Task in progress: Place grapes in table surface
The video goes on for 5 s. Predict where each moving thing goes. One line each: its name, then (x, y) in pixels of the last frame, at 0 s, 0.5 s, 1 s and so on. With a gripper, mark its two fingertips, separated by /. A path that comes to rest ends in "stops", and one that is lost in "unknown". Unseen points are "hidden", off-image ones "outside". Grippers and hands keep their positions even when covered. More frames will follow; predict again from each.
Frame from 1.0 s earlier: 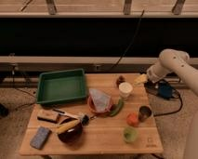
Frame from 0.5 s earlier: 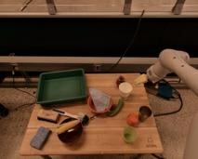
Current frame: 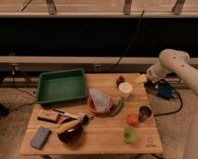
robot's right gripper: (151, 84)/(135, 87) (151, 84)/(135, 87) (151, 84)/(135, 87) (151, 84)/(135, 87) (151, 84)/(135, 87) (150, 83)/(134, 86) (141, 72)/(124, 75) (139, 70)/(122, 73) (138, 70)/(121, 73) (135, 75)/(119, 78) (130, 79)/(114, 82)

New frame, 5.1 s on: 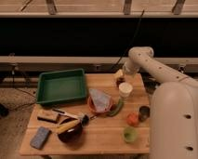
dark red grapes: (121, 82) (121, 82) (121, 82) (121, 82) (122, 82) (122, 79) (120, 76) (118, 71) (114, 72) (111, 75) (109, 79)
robot's right gripper: (130, 79)/(114, 82) (131, 79)/(115, 82) (129, 81)/(113, 84) (129, 83)/(114, 86) (125, 86)/(119, 87) (122, 82)/(121, 82) (121, 75)/(120, 75) (119, 70)/(118, 70) (116, 69)/(115, 70) (110, 73)/(110, 73) (110, 77)/(106, 79)

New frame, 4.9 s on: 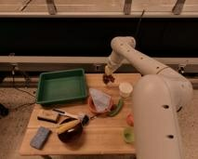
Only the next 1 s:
dark red grapes: (109, 79) (110, 81) (109, 88)
robot's right gripper: (109, 76)/(107, 78) (114, 76)/(104, 81) (114, 76)/(104, 81)

